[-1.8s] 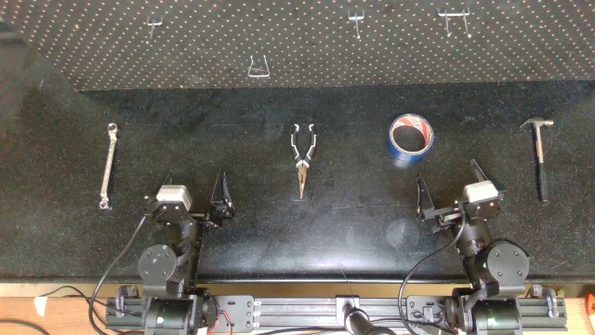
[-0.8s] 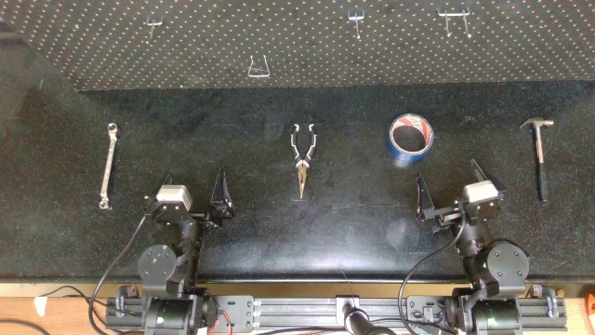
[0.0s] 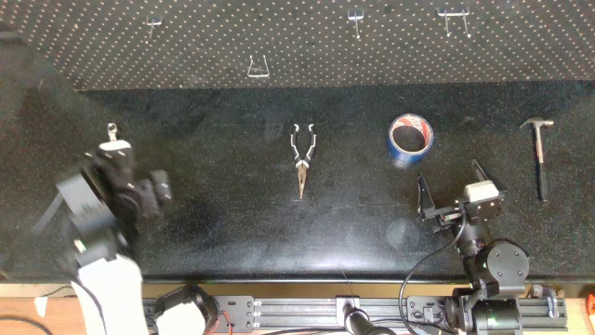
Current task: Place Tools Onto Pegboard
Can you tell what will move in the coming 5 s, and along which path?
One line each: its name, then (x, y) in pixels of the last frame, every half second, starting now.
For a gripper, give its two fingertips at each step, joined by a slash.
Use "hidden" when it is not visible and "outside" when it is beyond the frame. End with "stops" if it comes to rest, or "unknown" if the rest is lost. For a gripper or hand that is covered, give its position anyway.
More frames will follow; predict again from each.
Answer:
silver wrench: (109, 166) (109, 166) (116, 165) (131, 134) (145, 103) (152, 90) (154, 87) (154, 87) (155, 85) (165, 64) (170, 52)
robot's left gripper: (117, 185)/(167, 176) (84, 175)/(128, 170) (115, 176)/(125, 175) (148, 113)/(149, 113) (163, 113)/(163, 113) (168, 102)/(168, 102) (164, 100)/(165, 100) (162, 103)/(162, 103) (160, 100)/(161, 100) (139, 103)/(189, 99) (265, 146)/(310, 144)

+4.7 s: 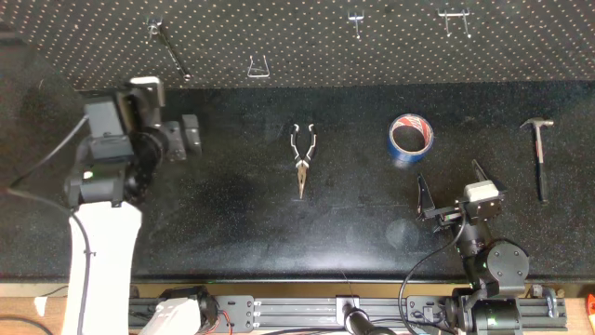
black and white pliers: (303, 158) (303, 158) (303, 158) (303, 158) (303, 158) (303, 159) hidden hidden (261, 60) (266, 65) (266, 65)
robot's left gripper: (148, 130)/(198, 124) (277, 134)/(321, 132) (281, 140)/(323, 137) (282, 139)/(323, 136) (282, 140)/(323, 137) (292, 138)/(315, 136) (267, 113)/(293, 110) (224, 27)/(252, 20) (235, 37)/(262, 33) (170, 66)/(225, 52) (155, 164)/(202, 155)

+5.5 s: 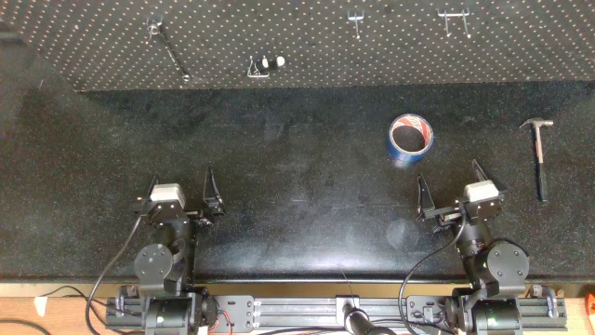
blue tape roll: (410, 138) (410, 138) (410, 138) (410, 137) (410, 137) (377, 80) (356, 39) stops
claw hammer: (540, 158) (540, 158) (540, 158) (540, 158) (540, 158) (540, 158) (540, 158) (540, 158) hidden (540, 158) (540, 144)
robot's right gripper: (421, 170)/(471, 158) (421, 170)/(471, 158) (414, 133)/(459, 134) (379, 127)/(424, 127) (386, 131)/(402, 130) (332, 49)/(334, 48) (326, 30)/(327, 30) (316, 43)/(335, 39) (455, 151)/(507, 151) (516, 176)/(563, 182) (537, 180)/(544, 181)

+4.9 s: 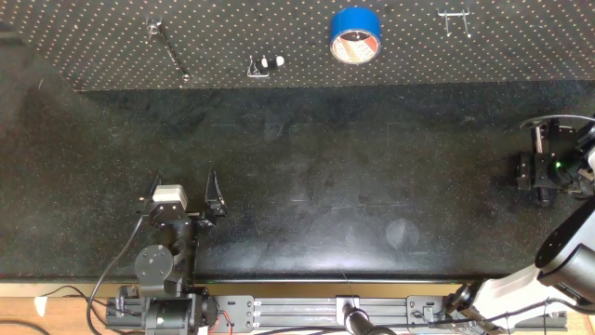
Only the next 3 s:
claw hammer: (539, 160) (541, 79) (457, 53) (453, 45) stops
robot's right gripper: (517, 178)/(560, 184) (530, 106)/(532, 106) (456, 78)/(458, 77) (452, 83)/(458, 83) (431, 143)/(481, 133) (436, 164)/(486, 160) (433, 165)/(481, 160)

